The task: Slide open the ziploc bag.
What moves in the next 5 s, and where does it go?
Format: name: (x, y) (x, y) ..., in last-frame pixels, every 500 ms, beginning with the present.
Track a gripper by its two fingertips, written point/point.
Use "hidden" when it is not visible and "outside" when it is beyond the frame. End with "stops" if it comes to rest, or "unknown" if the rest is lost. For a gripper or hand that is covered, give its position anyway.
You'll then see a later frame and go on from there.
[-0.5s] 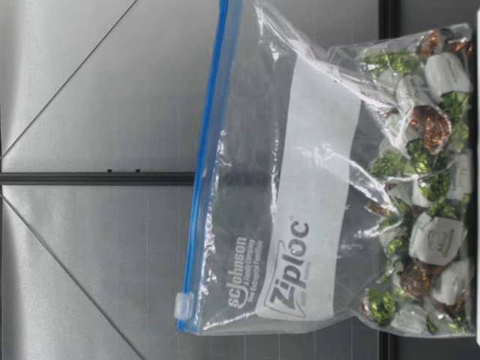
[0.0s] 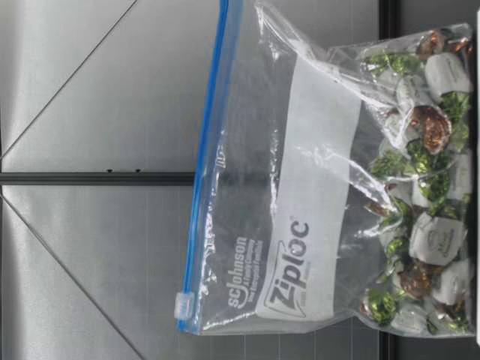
robot's left gripper: outside outside outside outside (230, 341)/(206, 355) (222, 345)/(219, 347) (221, 346)/(220, 347) (221, 346)/(220, 347) (220, 346)/(219, 347) (234, 358)/outside outside
robot's right gripper: outside outside outside/(11, 142) (61, 265)/(104, 250) (123, 310)/(155, 287) (136, 333)/(170, 306) (164, 333)/(193, 307) (193, 319)/(203, 308) (196, 277)/(198, 276) (232, 143)/(233, 145) (225, 1)/(226, 6)

